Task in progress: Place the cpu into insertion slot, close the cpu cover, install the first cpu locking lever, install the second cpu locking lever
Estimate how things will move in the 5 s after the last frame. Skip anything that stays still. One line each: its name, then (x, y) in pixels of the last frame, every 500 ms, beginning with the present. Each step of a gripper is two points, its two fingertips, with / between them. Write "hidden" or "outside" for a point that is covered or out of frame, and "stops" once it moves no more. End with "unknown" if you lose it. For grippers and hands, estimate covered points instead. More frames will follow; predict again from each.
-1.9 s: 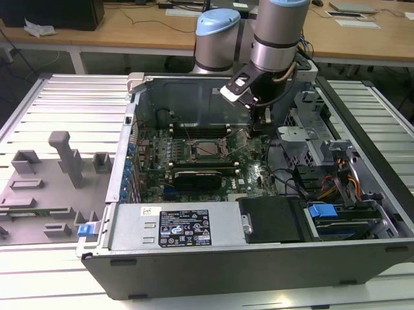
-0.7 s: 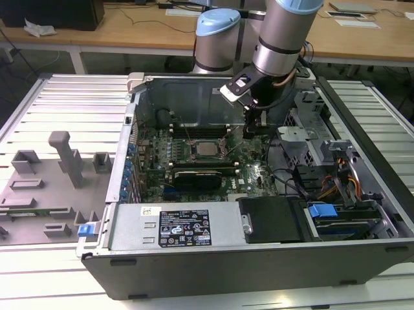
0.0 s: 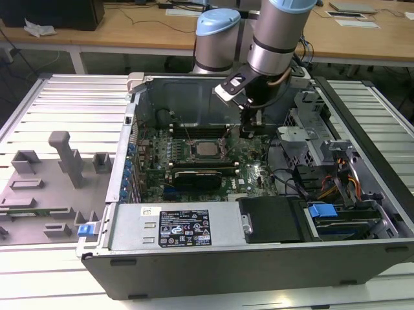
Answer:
metal cpu cover: (230, 139) (226, 138) (221, 139) (216, 142) (212, 145) (208, 148) stops
gripper: (243, 136)/(243, 136) (238, 134)/(238, 134) (232, 132)/(232, 132) (227, 133)/(226, 133) (224, 136)/(224, 136) (219, 137)/(219, 137) (212, 138)/(212, 138) (209, 140)/(209, 140) stops

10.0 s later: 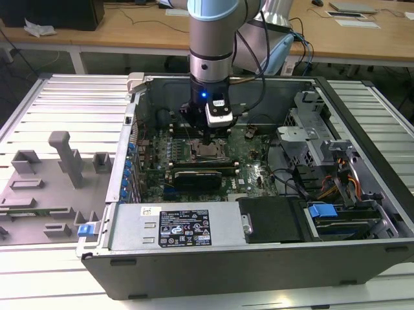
gripper: (208, 143)/(207, 143) (207, 143)/(207, 143) (207, 143)/(207, 143) (204, 145)/(203, 145) (201, 147)/(201, 147) (199, 147)/(199, 147) stops

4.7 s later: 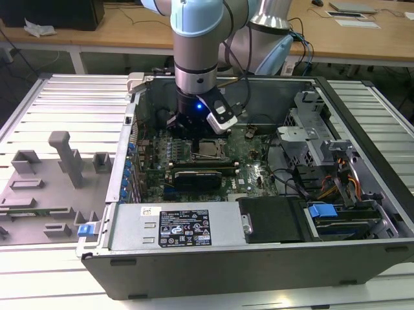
gripper: (196, 148)/(196, 148) (196, 148)/(196, 148) (196, 149)/(196, 149) (196, 149)/(196, 149) (198, 148)/(197, 148) (198, 145)/(198, 145) (198, 145)/(198, 145) (203, 146)/(203, 146) (205, 145)/(204, 145) (208, 143)/(207, 143) (208, 142)/(208, 142)

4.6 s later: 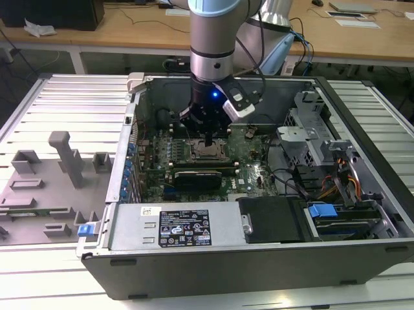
gripper: (208, 143)/(208, 143) (208, 141)/(208, 142) (208, 141)/(208, 142) (208, 141)/(208, 142) (208, 141)/(208, 141) (209, 135)/(209, 135) (209, 133)/(209, 133) (204, 133)/(204, 133) (195, 132)/(195, 132) (188, 131)/(188, 131) (183, 130)/(183, 130)

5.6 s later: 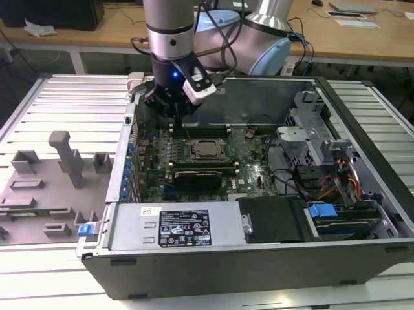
cpu locking lever: (186, 131) (186, 131) (186, 131) (186, 131) (189, 130) (198, 132) (204, 134) stops
gripper: (179, 129)/(179, 129) (179, 125)/(179, 125) (178, 122)/(178, 122) (177, 121)/(177, 121) (182, 122)/(182, 122) (190, 123)/(190, 123) (198, 124)/(198, 124) (201, 124)/(201, 124) (202, 128)/(202, 128) (204, 132)/(203, 132) (204, 132)/(203, 132)

